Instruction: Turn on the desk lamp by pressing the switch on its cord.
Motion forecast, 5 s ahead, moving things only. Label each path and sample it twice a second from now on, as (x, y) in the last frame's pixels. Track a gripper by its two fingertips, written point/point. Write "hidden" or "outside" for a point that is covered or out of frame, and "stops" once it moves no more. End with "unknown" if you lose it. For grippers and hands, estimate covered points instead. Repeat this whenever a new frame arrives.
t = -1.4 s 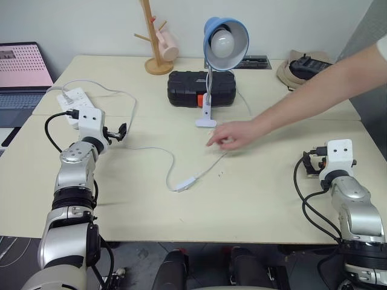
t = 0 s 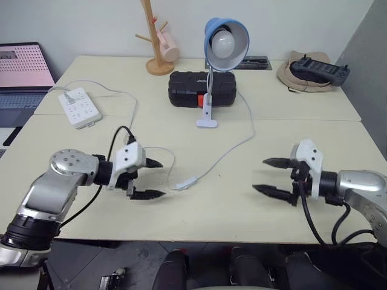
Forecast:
white inline cord switch: (186, 184) (192, 170) (199, 152) (207, 134) (216, 132) (222, 132) (227, 128) (232, 127) (234, 124) stops
left gripper: (163, 166)/(166, 193) (177, 161)/(179, 181) (190, 151)/(192, 162) (204, 141)/(205, 143) (215, 139)/(217, 141) (222, 138)/(223, 140) (225, 137)/(226, 139) (229, 137)/(231, 138) stops
right gripper: (252, 185)/(262, 161) (242, 191)/(252, 168) (236, 183)/(248, 165) (230, 175)/(244, 162) (225, 152)/(233, 142) (227, 141)/(227, 128) (229, 135)/(226, 125) (229, 134)/(225, 127) (229, 134)/(225, 127) stops

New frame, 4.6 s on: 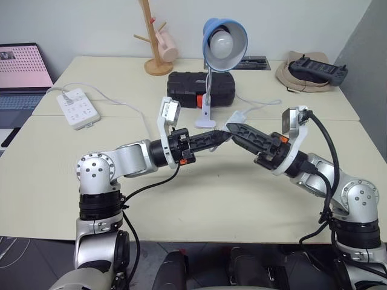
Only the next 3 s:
white inline cord switch: (233, 123) (233, 123) (234, 122) (231, 123) (216, 125) (205, 159) (207, 161)
left gripper: (230, 134)/(232, 135) (231, 134)/(232, 136) (231, 133)/(232, 135) (228, 133)/(229, 135) (213, 134)/(214, 136) (198, 155)/(200, 165) (193, 147)/(197, 166)
right gripper: (230, 134)/(226, 124) (231, 134)/(228, 126) (234, 134)/(231, 127) (241, 140)/(240, 133) (241, 159)/(254, 149) (240, 184)/(257, 162) (241, 183)/(258, 162)

